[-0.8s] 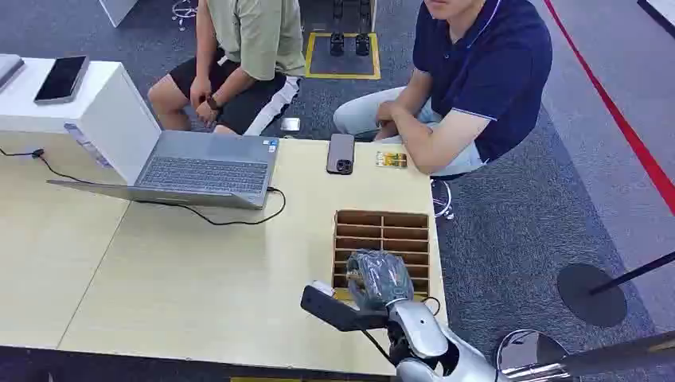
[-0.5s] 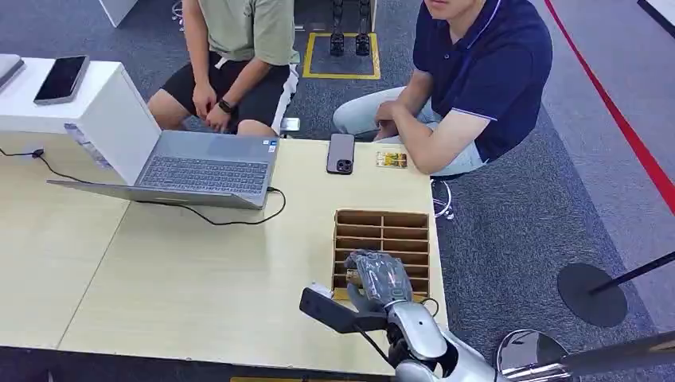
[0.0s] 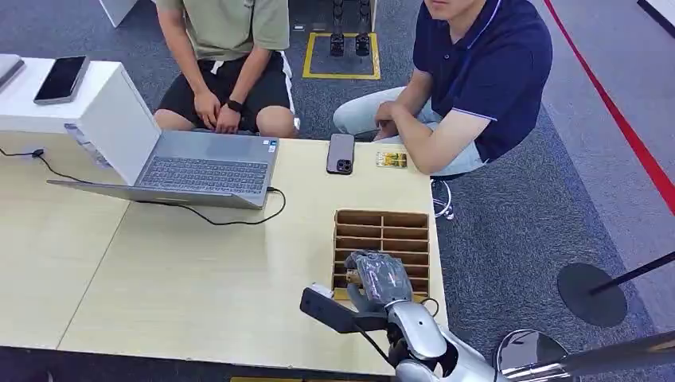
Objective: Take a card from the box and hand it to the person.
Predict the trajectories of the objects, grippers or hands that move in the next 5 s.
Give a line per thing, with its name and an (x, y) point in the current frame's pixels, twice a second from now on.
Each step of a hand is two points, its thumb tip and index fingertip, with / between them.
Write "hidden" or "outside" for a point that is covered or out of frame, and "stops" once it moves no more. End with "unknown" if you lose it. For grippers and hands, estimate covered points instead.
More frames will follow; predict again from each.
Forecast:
yellow printed card: (360, 280) (360, 280) (360, 279) (360, 278) (360, 277) (360, 276) (360, 277) (360, 278) (360, 279) (357, 276) (359, 245)
five-fingered robot hand: (351, 285)/(348, 267) (351, 286)/(349, 268) (354, 286)/(353, 266) (356, 287)/(356, 264) (360, 285)/(360, 265) (362, 284)/(362, 266) (362, 283)/(362, 268) (363, 281)/(364, 271) (363, 280)/(364, 272) (360, 277)/(361, 269) (365, 246)/(366, 236)
right hand in image of person in navy shirt: (380, 112)/(379, 125) (380, 112)/(379, 125) (380, 112)/(379, 125) (380, 112)/(379, 125) (380, 112)/(379, 125) (380, 112)/(379, 125) (380, 112)/(379, 125) (380, 112)/(379, 125) (380, 112)/(379, 125) (380, 112)/(379, 125) (378, 97)/(376, 106)

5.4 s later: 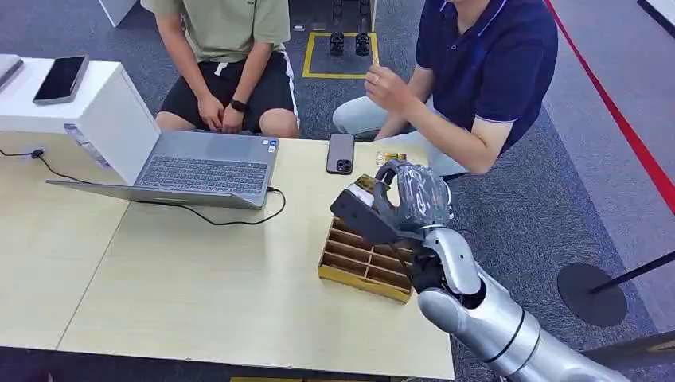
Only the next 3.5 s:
yellow printed card: (369, 186) (385, 172) (401, 159) (397, 157) (390, 159) stops
five-fingered robot hand: (378, 188)/(380, 177) (390, 177)/(396, 163) (403, 167)/(412, 149) (410, 171)/(420, 135) (397, 201)/(418, 149) (377, 254)/(416, 199) (385, 275)/(423, 222) (386, 276)/(423, 224)
right hand in image of person in navy shirt: (376, 68)/(370, 68) (387, 105)/(382, 109) (398, 143)/(393, 151) (392, 152)/(386, 158) (383, 152)/(376, 158) (395, 172)/(385, 172) (418, 206)/(405, 196) (413, 207)/(405, 208)

